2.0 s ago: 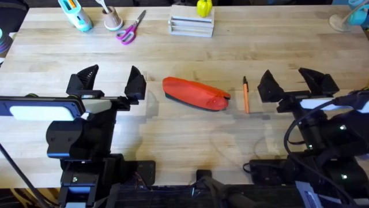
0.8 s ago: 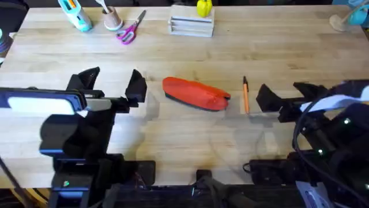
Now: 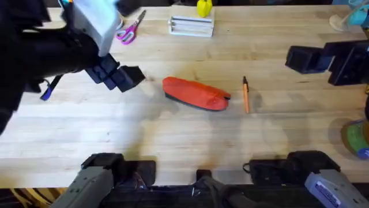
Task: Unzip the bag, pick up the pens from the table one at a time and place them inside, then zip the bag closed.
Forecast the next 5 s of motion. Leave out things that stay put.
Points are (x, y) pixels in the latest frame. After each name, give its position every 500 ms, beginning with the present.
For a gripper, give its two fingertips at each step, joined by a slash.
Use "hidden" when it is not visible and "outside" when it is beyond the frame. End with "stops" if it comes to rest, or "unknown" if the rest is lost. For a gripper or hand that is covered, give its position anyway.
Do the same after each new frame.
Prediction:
robot's left gripper: (116, 33)/(140, 64) (150, 44)/(155, 77) (168, 55)/(169, 84) (173, 69)/(174, 93) (174, 70)/(174, 93) (174, 81)/(174, 81) stops
robot's right gripper: (294, 50)/(334, 48) (292, 49)/(332, 47) (291, 49)/(331, 47) (291, 49)/(331, 47) (291, 49)/(331, 47) (271, 61)/(301, 62) (233, 90)/(258, 94) (213, 97)/(234, 107) (203, 94)/(221, 104) (209, 94)/(217, 98) (213, 93)/(216, 95)

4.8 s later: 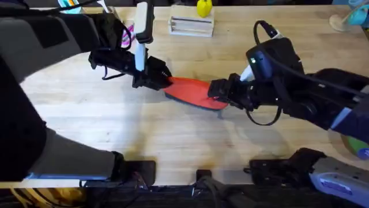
robot's left gripper: (174, 81)/(174, 81) (174, 81)/(174, 81) (174, 81)/(174, 81) (174, 81)/(174, 81) (174, 81)/(174, 81) (174, 81)/(174, 81) (174, 81)/(174, 81) (174, 70)/(174, 93) (172, 69)/(172, 92) (156, 59)/(160, 84) (155, 60)/(159, 84)
robot's right gripper: (212, 93)/(217, 96) (214, 94)/(214, 94) (212, 90)/(212, 90) (199, 81)/(199, 81) (167, 77)/(168, 77) (164, 78)/(188, 76) (194, 62)/(217, 41) (197, 71)/(211, 42) (201, 71)/(207, 39) (203, 72)/(203, 72) (196, 79)/(196, 79)

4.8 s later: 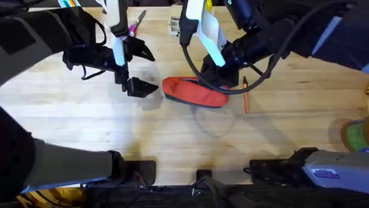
orange pen with black tip: (246, 95) (246, 95) (246, 95) (246, 95) (246, 95) (246, 95) (246, 95) (247, 95) (247, 83) (233, 40) (203, 71)
robot's right gripper: (198, 80)/(198, 80) (195, 83)/(195, 83) (190, 87)/(191, 82) (189, 96)/(193, 73) (219, 68)/(238, 47) (239, 79)/(265, 71) (235, 95)/(259, 90) (243, 93)/(255, 92) (251, 90)/(251, 90) (229, 34)/(229, 34) (198, 71)/(198, 71)

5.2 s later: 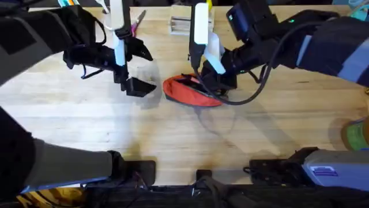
orange pen with black tip: (201, 83) (204, 91) (204, 91) (205, 92) (206, 92) hidden hidden hidden hidden (208, 89) hidden
robot's left gripper: (154, 60)/(157, 84) (153, 60)/(157, 84) (153, 60)/(157, 84) (153, 60)/(156, 85) (155, 68)/(157, 91) (153, 68)/(155, 92) (153, 69)/(155, 92) (153, 69)/(155, 92) (160, 66)/(162, 90) (176, 65)/(175, 89) (177, 78)/(177, 78)
robot's right gripper: (199, 82)/(199, 82) (201, 94)/(200, 86) (194, 92)/(202, 69) (171, 73)/(192, 67) (149, 99)/(178, 93) (152, 84)/(181, 87) (165, 82)/(172, 83) (169, 83)/(169, 83) (170, 72)/(170, 72) (173, 70)/(173, 70) (187, 74)/(187, 74)

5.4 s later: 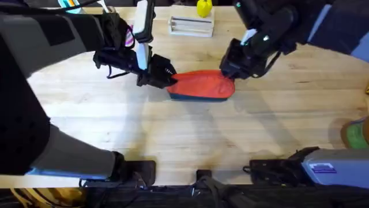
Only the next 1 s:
robot's right gripper: (229, 74)/(229, 74) (240, 73)/(240, 73) (237, 75)/(246, 79)

